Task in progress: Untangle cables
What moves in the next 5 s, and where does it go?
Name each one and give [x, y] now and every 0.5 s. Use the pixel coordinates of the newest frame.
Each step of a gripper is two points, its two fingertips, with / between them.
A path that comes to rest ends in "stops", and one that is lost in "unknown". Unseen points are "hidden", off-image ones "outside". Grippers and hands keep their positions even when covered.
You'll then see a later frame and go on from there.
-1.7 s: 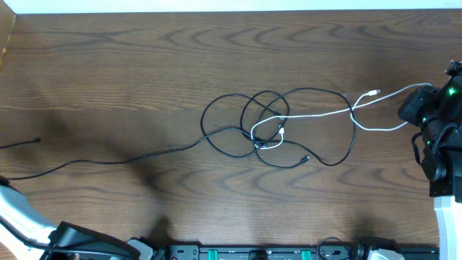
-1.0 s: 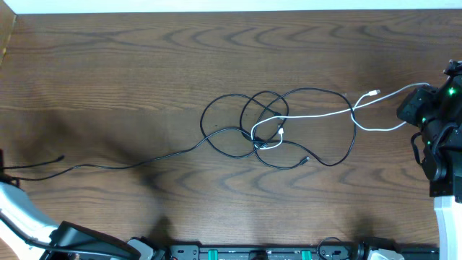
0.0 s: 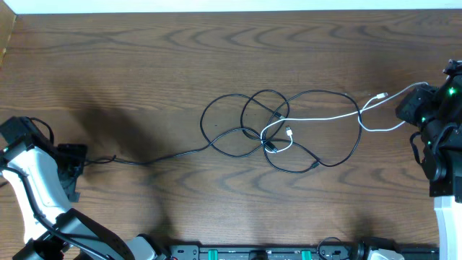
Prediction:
short black cable: [130, 159] [130, 159] [130, 159] [128, 155] [127, 151] [124, 147] [120, 144] stops
robot's left gripper: [74, 192]/[82, 160] [54, 226]/[59, 191] [14, 213]/[10, 177] [10, 184]/[5, 147] [24, 168]/[40, 137] [25, 168]/[44, 139] [76, 133]/[108, 117] [161, 105]/[189, 113] [205, 119]/[221, 145] [215, 128]/[225, 155] [220, 121]/[229, 149]

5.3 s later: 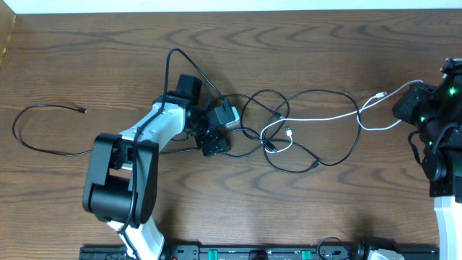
short black cable: [120, 144] [120, 144] [120, 144] [120, 144] [115, 135] [105, 126] [65, 144] [71, 146] [78, 145] [88, 141] [88, 141]
robot's left gripper: [221, 125]/[229, 150] [222, 126]/[229, 146] [224, 129]/[229, 145] [226, 136]/[227, 137] [224, 101]/[225, 102] [179, 60]/[180, 61] [91, 77]/[93, 77] [77, 82]/[79, 82] [80, 73]/[81, 72] [91, 100]/[122, 93] [106, 120]/[137, 112]

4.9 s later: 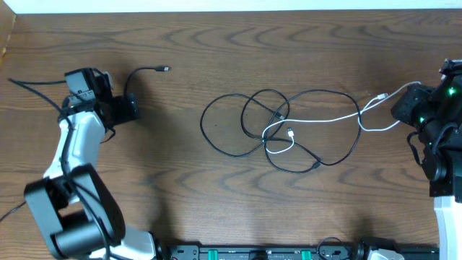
short black cable: [88, 141] [88, 141] [88, 141] [88, 141] [88, 141] [87, 138] [83, 131] [70, 133] [58, 135] [48, 136] [48, 136]
robot's left gripper: [102, 115]/[134, 107] [112, 125]/[141, 118] [116, 122]/[145, 114] [127, 111]/[157, 109] [123, 115]/[153, 113] [123, 114]/[153, 112] [113, 100]/[143, 97] [61, 116]/[91, 106] [39, 127]/[68, 112] [29, 136]/[56, 115] [35, 76]/[66, 62]
robot's right gripper: [412, 88]/[412, 88] [412, 88]/[412, 88] [412, 88]/[412, 88] [412, 89]/[412, 89] [411, 90]/[411, 90] [411, 91]/[411, 91] [410, 91]/[410, 91] [410, 93]/[410, 93] [408, 96]/[408, 96] stops

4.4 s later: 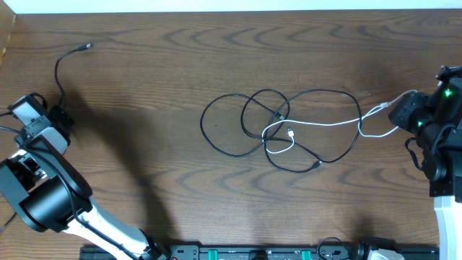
long black cable: [279, 129] [279, 129] [279, 129] [279, 129] [279, 128] [278, 125] [281, 121] [284, 116] [288, 113] [298, 115] [307, 118]
white cable: [346, 122] [346, 122] [345, 123] [345, 123] [341, 122] [335, 116] [351, 97] [366, 79] [382, 72] [399, 110] [417, 147]
robot's left gripper: [27, 139]/[54, 118] [42, 92]/[70, 76] [109, 69]/[141, 66] [211, 85]/[236, 104] [250, 105]/[267, 132] [252, 114]/[269, 140] stops
robot's right gripper: [408, 97]/[408, 97] [406, 98]/[406, 98] [403, 98]/[403, 98] [402, 98]/[402, 98] [398, 97]/[398, 97] [374, 74]/[374, 74] [372, 34]/[372, 34] [408, 0]/[408, 0] outside outside outside

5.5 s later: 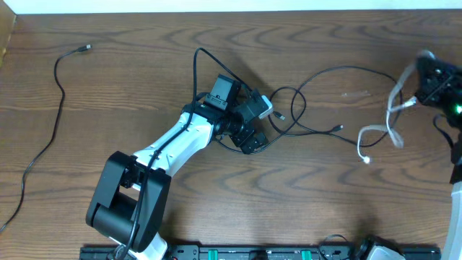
long black cable: [301, 115] [284, 110] [285, 110] [286, 110] [287, 110] [285, 110] [285, 110] [284, 110] [291, 112] stops
white cable: [392, 112] [366, 76] [369, 78] [367, 77] [364, 77] [353, 79] [352, 79] [352, 80] [357, 76] [354, 80] [350, 85]
robot's left gripper: [251, 117]/[267, 143] [251, 116]/[268, 142] [254, 111]/[270, 137] [291, 86]/[298, 121] [331, 94]/[327, 136] [339, 72]/[347, 116] [349, 83]/[356, 120] [345, 100]/[345, 102] [279, 68]/[280, 69] [306, 61]/[318, 98] [310, 49]/[321, 92]
robot's right gripper: [417, 57]/[417, 57] [402, 21]/[402, 21] [420, 6]/[420, 6] [408, 7]/[408, 7] [404, 10]/[404, 10] [374, 20]/[374, 20] [373, 21]/[373, 21] [373, 22]/[373, 22] [375, 19]/[375, 19] [376, 18]/[376, 18] [357, 29]/[357, 29]

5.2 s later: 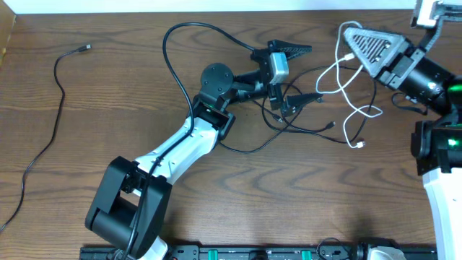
long black cable: [292, 113] [291, 113] [290, 113] [282, 113] [267, 112] [267, 109] [270, 108] [275, 108] stops
white cable: [349, 87] [340, 90] [332, 94] [302, 81] [248, 58] [226, 57] [224, 59] [168, 63] [75, 69] [81, 78] [92, 84]
robot's left gripper: [312, 50]/[323, 93] [316, 56]/[326, 90] [320, 69]/[320, 70] [301, 53]/[302, 54] [207, 9]/[208, 10] [198, 13]/[199, 14] [208, 23]/[208, 24] [129, 33]/[130, 33] [47, 81]/[47, 80] [28, 116]/[29, 110] [49, 110]/[58, 86]
robot's right gripper: [344, 34]/[344, 34] [306, 51]/[306, 51] [298, 55]/[298, 55] [298, 55]/[298, 54] [295, 56]/[302, 58] [299, 59]/[318, 81] [300, 74]/[301, 74] [335, 85]/[335, 85] [339, 86]/[339, 86] [338, 87]/[338, 87] [328, 77]/[346, 97]

